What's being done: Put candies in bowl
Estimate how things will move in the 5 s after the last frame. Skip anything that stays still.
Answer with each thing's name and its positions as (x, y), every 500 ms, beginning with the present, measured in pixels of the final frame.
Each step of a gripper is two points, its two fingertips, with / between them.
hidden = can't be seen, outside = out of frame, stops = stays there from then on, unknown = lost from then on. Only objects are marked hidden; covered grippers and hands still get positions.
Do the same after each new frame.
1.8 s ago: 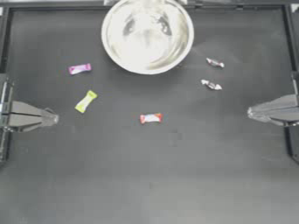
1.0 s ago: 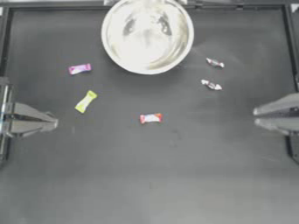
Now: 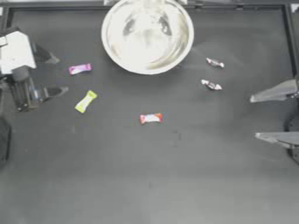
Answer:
purple wrapped candy: (80, 69) (80, 69) (80, 69) (80, 69) (80, 69) (80, 69) (93, 55) (110, 39) (127, 22) (137, 20) (145, 23)
robot's left gripper: (55, 55)/(66, 88) (63, 48)/(72, 80) (71, 47)/(78, 76) (79, 52)/(85, 79) (78, 51)/(85, 77) (78, 54)/(84, 78) (80, 62)/(82, 70) (91, 35)/(93, 45) (126, 16)/(128, 26) (142, 10)/(145, 21) (141, 4)/(148, 32)

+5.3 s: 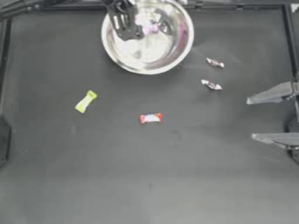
brown and white twist-wrapped candy: (215, 63) (215, 63) (215, 63) (215, 63) (215, 63) (215, 63) (215, 63) (215, 63) (215, 60) (212, 49) (209, 37)
robot's left gripper: (140, 9)/(145, 37) (124, 22)/(128, 56) (97, 40)/(102, 78) (84, 54)/(87, 93) (74, 61)/(78, 99) (71, 63)/(75, 101) stops
robot's right gripper: (253, 140)/(246, 98) (253, 138)/(247, 96) (250, 98)/(257, 64) (237, 71)/(252, 41) (218, 61)/(233, 33) (214, 60)/(227, 34) (211, 67)/(222, 42) (208, 69)/(219, 45) (207, 71)/(217, 48) (210, 66)/(214, 56) (208, 50)/(212, 39)

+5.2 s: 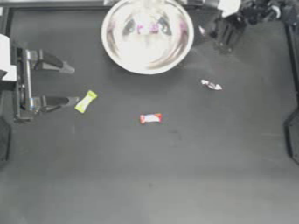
brown and white twist-wrapped candy: (208, 34) (178, 22) (157, 26) (152, 33) (150, 41) (149, 46) stops
robot's left gripper: (71, 65)/(75, 102) (71, 65)/(76, 102) (71, 65)/(76, 102) (71, 65)/(76, 102) (69, 67)/(74, 103) (69, 69)/(76, 100) (61, 67)/(75, 94) (68, 75)/(84, 100) (77, 83)/(94, 104) (80, 88)/(97, 109) (83, 88)/(100, 109)
robot's right gripper: (201, 37)/(206, 26) (169, 23)/(174, 11) (151, 27)/(155, 15) (143, 38)/(154, 12) (154, 45)/(163, 15) (182, 75)/(187, 39) (200, 98)/(202, 60) (213, 108)/(213, 69) (218, 111)/(218, 71) (222, 115)/(221, 74) (222, 116)/(221, 75)

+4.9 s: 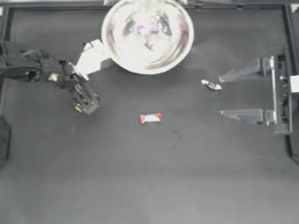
green wrapped candy: (86, 101) (86, 101) (97, 82) (108, 63) (119, 52) (129, 43) (139, 35) stops
robot's left gripper: (83, 88)/(100, 109) (84, 91)/(97, 107) (89, 92)/(98, 104) (103, 57)/(112, 71) (127, 22)/(136, 37) (139, 11)/(148, 26) (138, 6)/(152, 32) (133, 10)/(146, 41) (99, 34)/(110, 70) (90, 63)/(95, 100) (84, 71)/(89, 108)
robot's right gripper: (222, 116)/(220, 76) (226, 116)/(225, 74) (226, 115)/(225, 74) (226, 113)/(226, 71) (224, 109)/(225, 68) (224, 109)/(225, 68) (224, 109)/(225, 68) (224, 98)/(227, 61) (217, 83)/(224, 52) (209, 76)/(219, 48) (208, 79)/(220, 52)

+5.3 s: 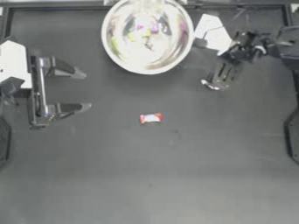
brown and white twist-wrapped candy: (211, 85) (211, 85) (211, 85) (210, 84) (209, 84) (196, 63) (170, 41) (151, 37) (139, 55) stops
robot's left gripper: (83, 73)/(88, 109) (83, 74)/(88, 111) (83, 75)/(88, 111) (83, 75)/(88, 112) (81, 76)/(86, 112) (79, 76)/(83, 112) (80, 78)/(84, 115) (80, 78)/(84, 115) (80, 79)/(84, 115) (78, 81)/(82, 117) (84, 82)/(88, 117)
robot's right gripper: (203, 85)/(215, 60) (200, 91)/(211, 67) (199, 95)/(209, 72) (199, 97)/(209, 75) (201, 91)/(206, 81) (191, 68)/(195, 57) (164, 35)/(169, 23) (145, 29)/(151, 15) (142, 36)/(154, 8) (159, 62)/(169, 29) (197, 112)/(199, 73)

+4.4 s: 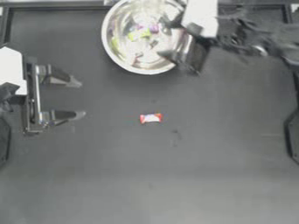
red wrapped candy: (151, 118) (151, 118) (151, 118) (151, 118) (151, 118) (151, 118) (151, 118) (151, 118) (151, 118) (152, 120) (156, 116)
robot's left gripper: (79, 81)/(82, 117) (82, 82)/(86, 117) (100, 82)/(108, 113) (127, 84)/(134, 114) (142, 88)/(148, 118) (150, 93)/(154, 123) (153, 96)/(156, 124) (152, 95)/(155, 123) (151, 98)/(155, 125) (155, 117)/(155, 122) (158, 111)/(159, 117)
robot's right gripper: (156, 57)/(167, 24) (192, 107)/(195, 69) (222, 140)/(217, 99) (238, 148)/(230, 107) (244, 155)/(234, 114) (244, 155)/(233, 113) (248, 154)/(238, 111) (248, 154)/(238, 111) (248, 152)/(238, 110) (247, 151)/(238, 109) (246, 145)/(238, 103)

